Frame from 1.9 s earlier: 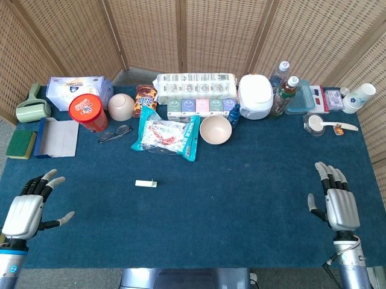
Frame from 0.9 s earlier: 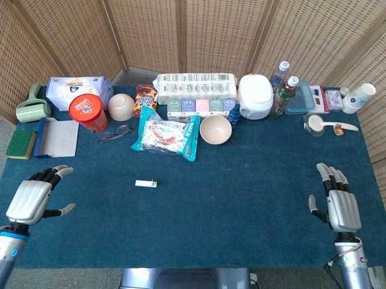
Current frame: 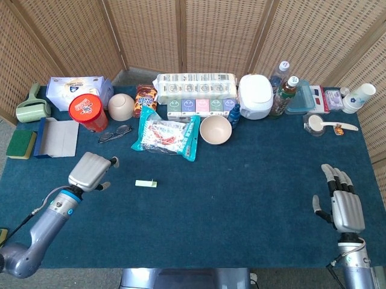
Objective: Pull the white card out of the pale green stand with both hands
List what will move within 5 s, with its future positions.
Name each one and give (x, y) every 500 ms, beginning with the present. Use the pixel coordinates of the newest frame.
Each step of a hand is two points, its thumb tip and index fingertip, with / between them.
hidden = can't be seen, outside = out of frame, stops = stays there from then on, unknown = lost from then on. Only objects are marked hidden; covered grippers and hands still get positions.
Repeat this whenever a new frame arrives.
left robot hand: (109, 184)/(117, 165) (121, 186)/(128, 170) (131, 188)/(136, 175) (135, 187)/(139, 177) (136, 187)/(140, 177) (138, 187)/(140, 178) (139, 185)/(142, 178) (139, 185)/(142, 177) (139, 185)/(142, 177) (139, 183)/(142, 175) (134, 184)/(138, 176)
right robot hand: (315, 196)/(323, 166) (319, 197)/(327, 167) (322, 198)/(331, 168) (324, 199)/(334, 169) (326, 200)/(336, 170) (326, 202)/(337, 172) (328, 202)/(338, 172) (328, 203)/(339, 173) (329, 203)/(340, 173) (326, 202)/(337, 172) (312, 199)/(320, 169)

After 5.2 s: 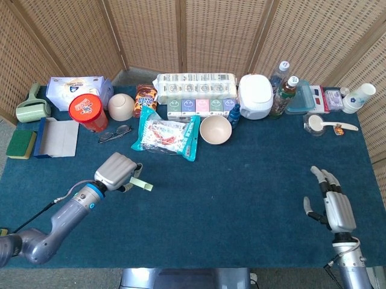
white card pad with pale green face: (141, 184) (141, 187) (148, 184) (159, 183) (169, 185) (174, 185) (178, 185) (183, 187) stops
pale green paper slip: (143, 185) (143, 187) (150, 185) (161, 185) (171, 186) (176, 186) (180, 187) (185, 188) (188, 186) stops
left robot hand: (131, 184)/(136, 176) (130, 185)/(136, 178) (138, 182)/(143, 175) (148, 181)/(154, 174) (159, 183)/(164, 176) (164, 183)/(170, 177) (168, 183)/(174, 177) (173, 184)/(180, 178) stops
right robot hand: (306, 198)/(312, 168) (269, 198)/(271, 166) (235, 198)/(230, 170) (217, 198)/(209, 180) (208, 195)/(201, 182) (199, 198)/(192, 185) (194, 198)/(186, 184) (196, 196)/(189, 180) (196, 197)/(190, 185) (197, 195)/(193, 187) (196, 195)/(194, 190)

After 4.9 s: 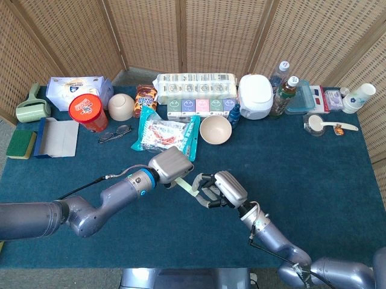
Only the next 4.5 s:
white card pad with pale green face: (186, 186) (185, 186) (185, 186) (184, 186) (181, 184) (172, 183) (161, 179) (154, 176) (160, 183) (163, 185)
pale green paper slip: (189, 188) (188, 188) (188, 188) (187, 188) (187, 187) (198, 187) (212, 190) (227, 192) stops
left robot hand: (176, 183)/(182, 177) (175, 183)/(182, 177) (175, 183)/(182, 177) (174, 183)/(180, 177) (171, 182)/(177, 176) (162, 181)/(168, 175) (152, 178)/(157, 171) (145, 175)/(150, 168) (137, 175)/(145, 155) (97, 188)/(100, 161)
right robot hand: (197, 195)/(194, 190) (195, 194)/(193, 190) (195, 193)/(194, 191) (194, 193)/(194, 191) (196, 193)/(196, 190) (200, 191)/(199, 188) (215, 189)/(213, 182) (233, 187)/(228, 158) (248, 181)/(244, 151) (268, 179)/(265, 148)

